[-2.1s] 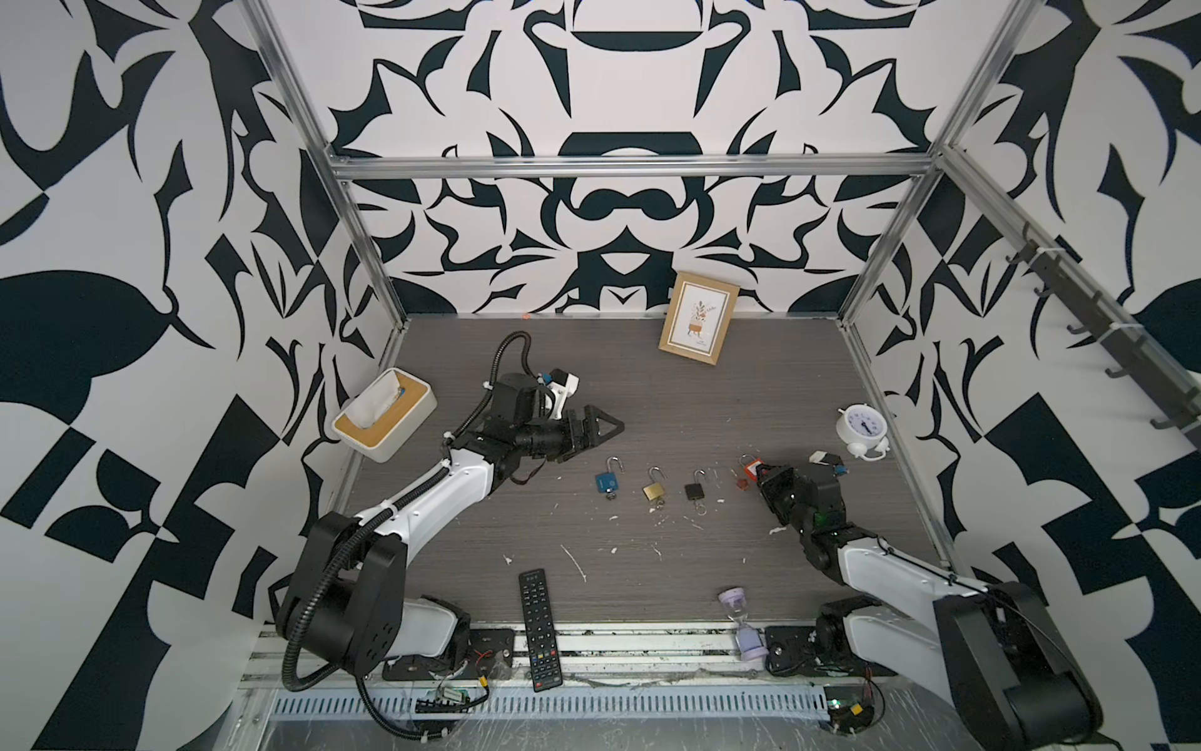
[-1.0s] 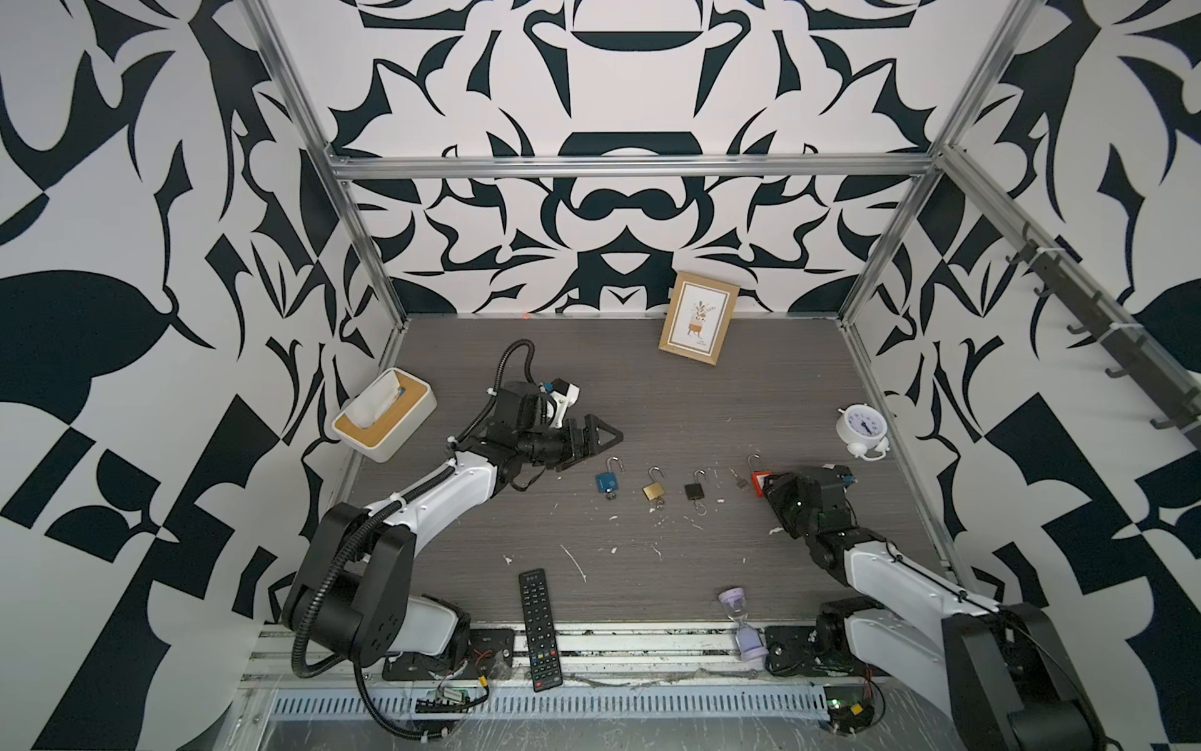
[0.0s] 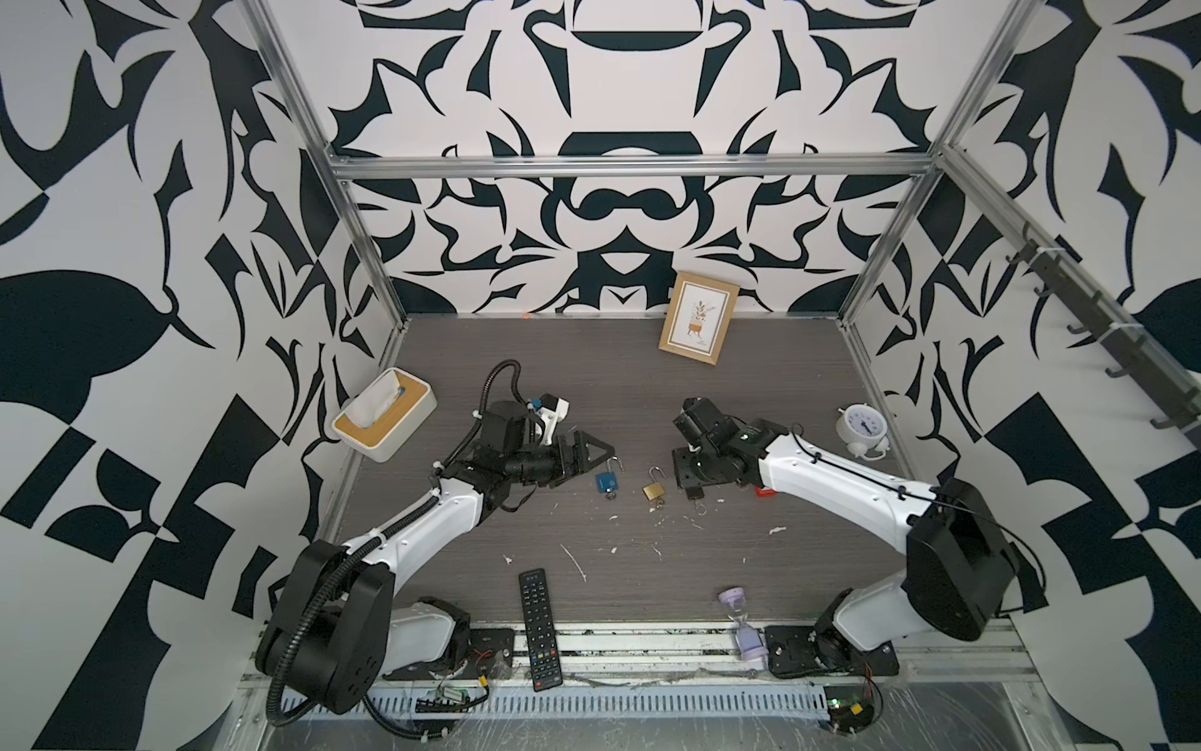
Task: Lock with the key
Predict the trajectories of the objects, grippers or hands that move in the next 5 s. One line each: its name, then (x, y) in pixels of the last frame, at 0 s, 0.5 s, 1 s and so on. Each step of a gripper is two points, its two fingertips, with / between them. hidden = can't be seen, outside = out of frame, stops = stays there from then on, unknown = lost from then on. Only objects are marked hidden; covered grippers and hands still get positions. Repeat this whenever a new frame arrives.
robot's left gripper: (588, 463)/(613, 451) (588, 464)/(613, 452) (589, 466)/(613, 454) (589, 467)/(613, 455) (589, 470)/(613, 459) (597, 463)/(617, 452) (603, 471)/(620, 460) (614, 474)/(626, 465) stops
robot's right gripper: (677, 472)/(702, 469) (682, 490)/(706, 486) (685, 494)/(707, 490) (687, 493)/(702, 491) (688, 487)/(701, 483) (674, 470)/(686, 463) (646, 478)/(656, 468) (630, 472)/(639, 461) (619, 481)/(627, 470) (617, 478)/(625, 467) (611, 472)/(630, 449)

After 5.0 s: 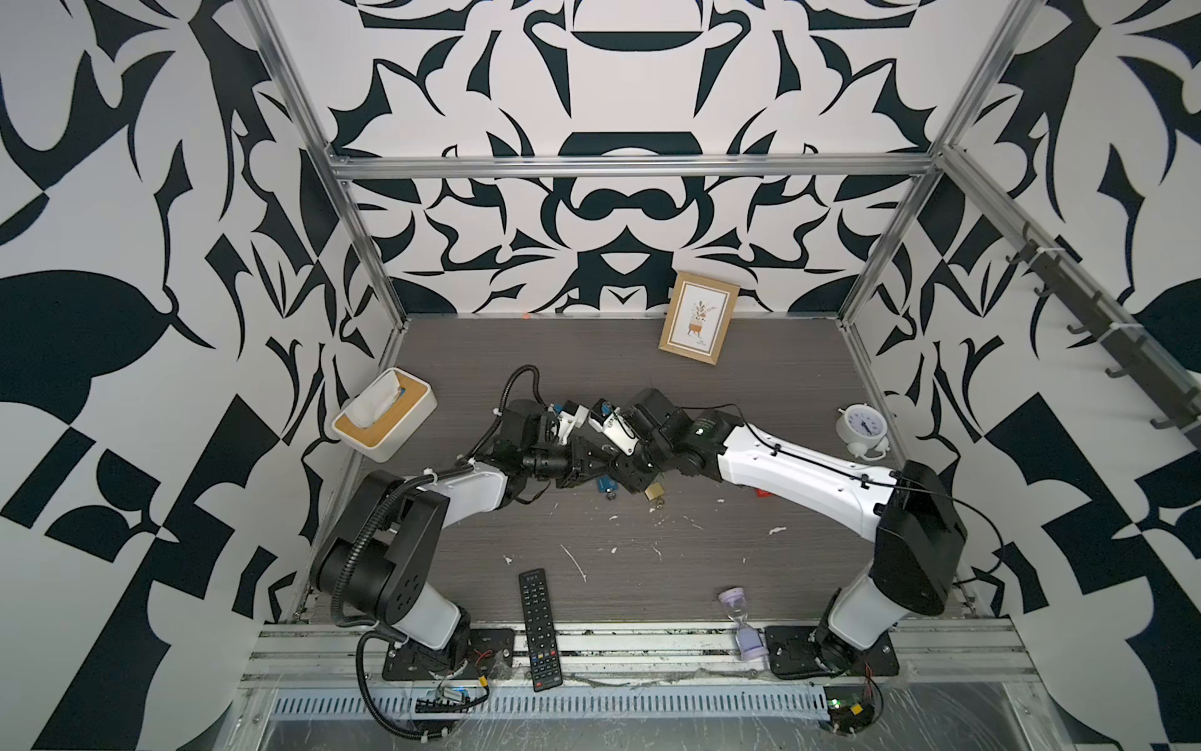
black padlock: hidden (599, 422) (601, 418) (602, 417) (603, 416) (606, 414) (609, 413) (616, 415) (623, 417) stops
robot's left gripper: (615, 465)/(618, 463) (600, 432)/(601, 429) (606, 416)/(606, 413) (605, 413)/(606, 410) (607, 413)/(607, 410) (606, 411)/(607, 408) (600, 419)/(602, 398) (588, 406)/(601, 390) (605, 418)/(620, 408) (602, 412)/(617, 401) (623, 406)/(627, 396)
robot's right gripper: (611, 472)/(631, 449) (631, 417)/(648, 420) (610, 406)/(614, 416) (616, 410)/(619, 416) (615, 415)/(617, 420) (608, 413)/(609, 416) (614, 415)/(615, 417) (633, 413)/(634, 416) (636, 410)/(636, 413) (639, 421)/(639, 425) (635, 430)/(636, 434)

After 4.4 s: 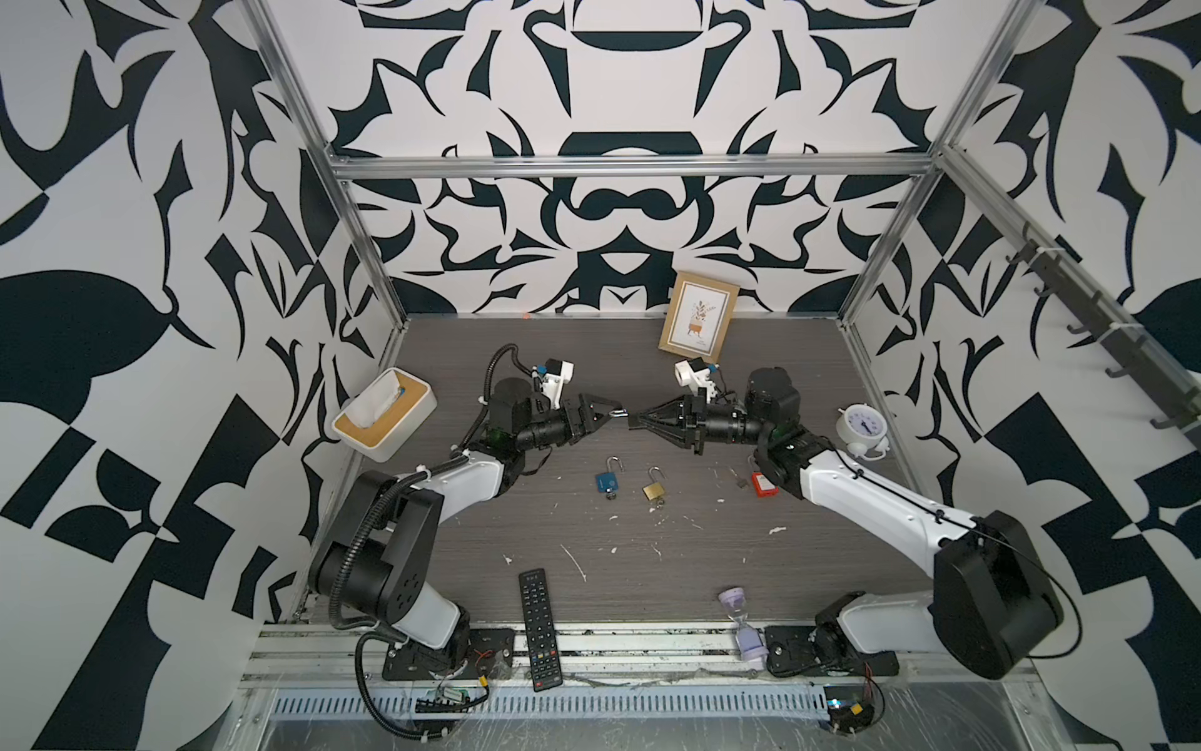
robot's left gripper: (603, 416)/(619, 405) (617, 404)/(621, 392) (636, 413)/(638, 406) (637, 419)/(639, 413) (643, 427)/(645, 420) (645, 429)/(647, 422) (642, 428)/(643, 422) (641, 427)/(643, 422) (640, 431)/(642, 427) stops

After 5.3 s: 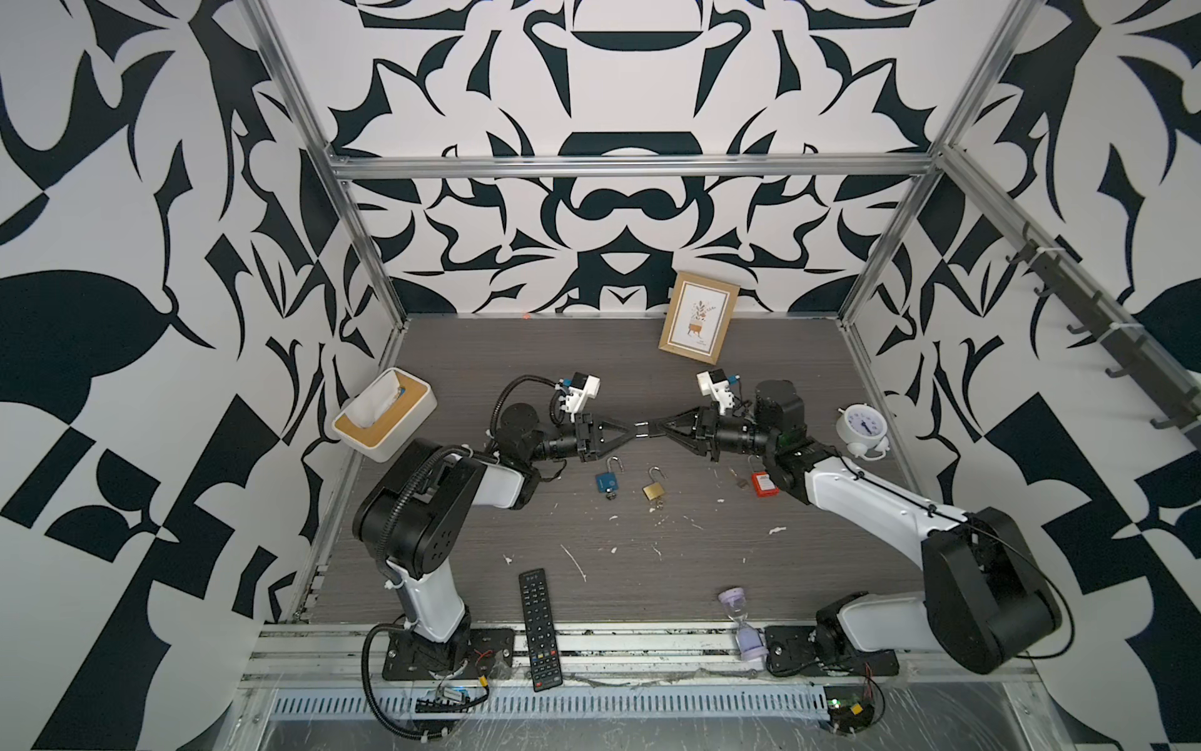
black padlock: (649, 430) (649, 430) (650, 426) (650, 422) (644, 414) (640, 411) (637, 411) (629, 432) (629, 449) (640, 443) (642, 441)
robot's right gripper: (658, 424)/(659, 427) (658, 425)/(659, 428) (659, 423)/(660, 425) (657, 421)/(658, 422) (645, 413)/(647, 415) (641, 409)/(642, 411) (635, 412)/(637, 414) (621, 443)/(623, 444) (642, 446)/(644, 448) (644, 437)/(646, 440) (646, 436)/(647, 438)

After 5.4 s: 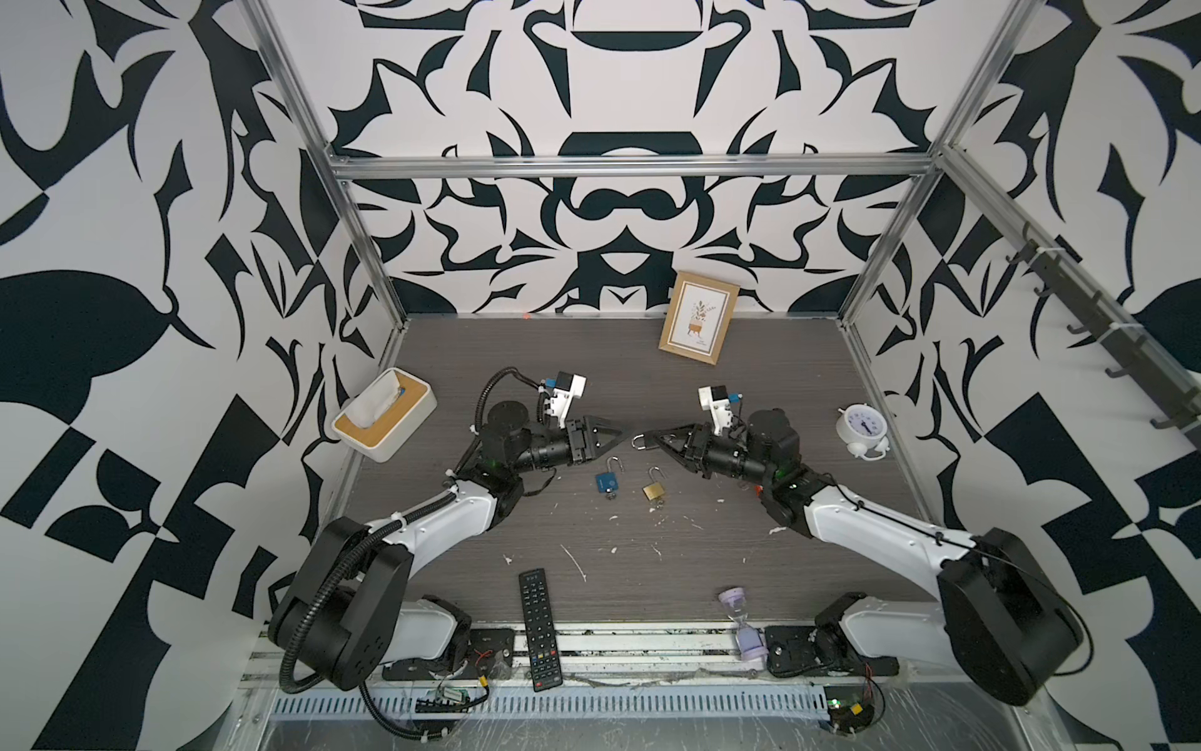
small silver key: hidden hidden hidden hidden (665, 433) (665, 434) (666, 436) (667, 436) (672, 437) (692, 444) (711, 456)
robot's left gripper: (625, 435)/(632, 431) (635, 441)/(641, 437) (641, 443)/(644, 440) (645, 440)/(646, 439) (646, 439)/(648, 438) (647, 440)/(649, 439) (649, 444)/(649, 443) (649, 443)/(650, 442) (650, 444)/(651, 443) (649, 444)/(650, 443) (643, 452)/(645, 451)
robot's right gripper: (653, 436)/(654, 438) (649, 432)/(651, 434) (646, 434)/(647, 435) (649, 432)/(650, 435) (666, 429)/(672, 438) (665, 432)/(669, 437) (664, 434)/(667, 437) (666, 436)/(667, 436) (673, 435)/(673, 435) (690, 433)/(690, 433) (718, 474)/(718, 474)

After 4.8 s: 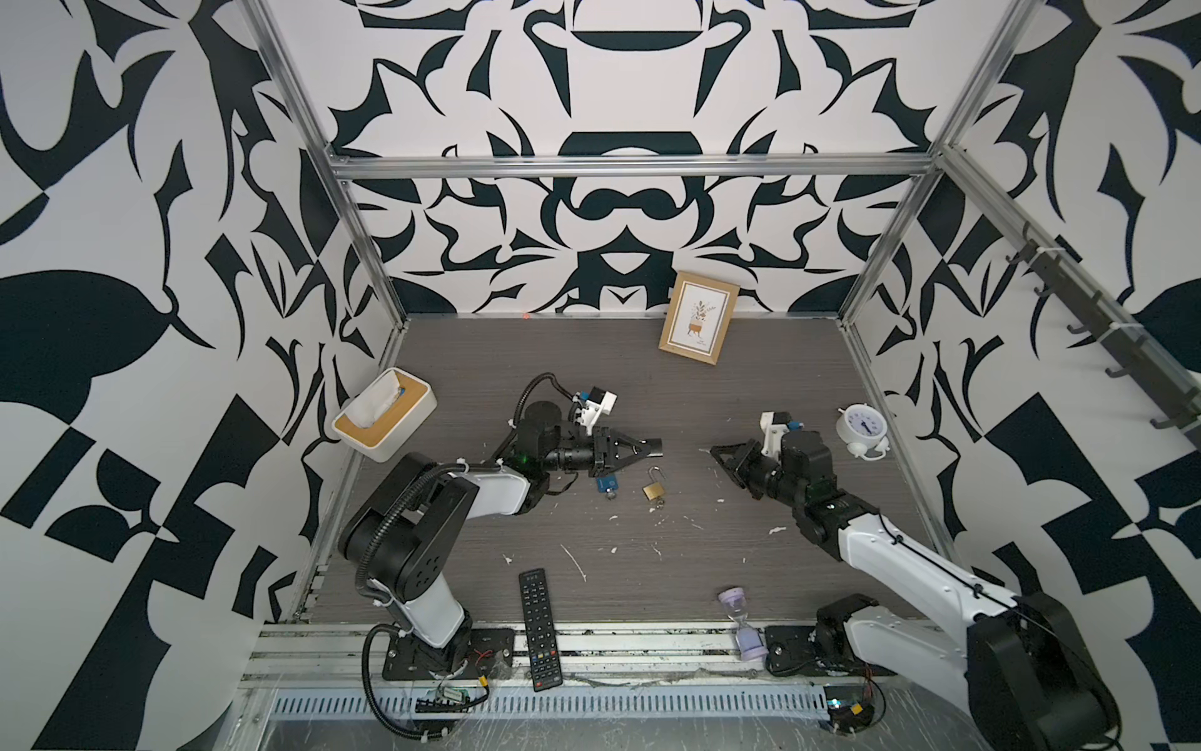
black padlock: (649, 447) (646, 445) (647, 449) (650, 453) (651, 457) (650, 460) (650, 465) (648, 462) (654, 457) (671, 456) (694, 456)
small silver key: (706, 449) (721, 469) hidden hidden hidden hidden hidden hidden hidden hidden hidden
robot's left gripper: (647, 451)/(649, 449) (645, 450)/(647, 448) (646, 453)/(649, 452) (649, 459)/(651, 458) (649, 462)/(651, 461) (648, 461)/(651, 460) (649, 476)/(651, 475) (652, 470)/(654, 469) (652, 463)/(654, 461) (627, 445)/(650, 435) (583, 439)/(618, 431)
robot's right gripper: (713, 452)/(713, 452) (731, 473)/(731, 473) (724, 473)/(724, 473) (724, 476)/(727, 481) (724, 462)/(736, 480) (673, 455)/(689, 463) (658, 455)/(668, 459) (660, 458)/(663, 461) (656, 453)/(657, 456) (685, 444)/(687, 447) (700, 450)/(703, 454)

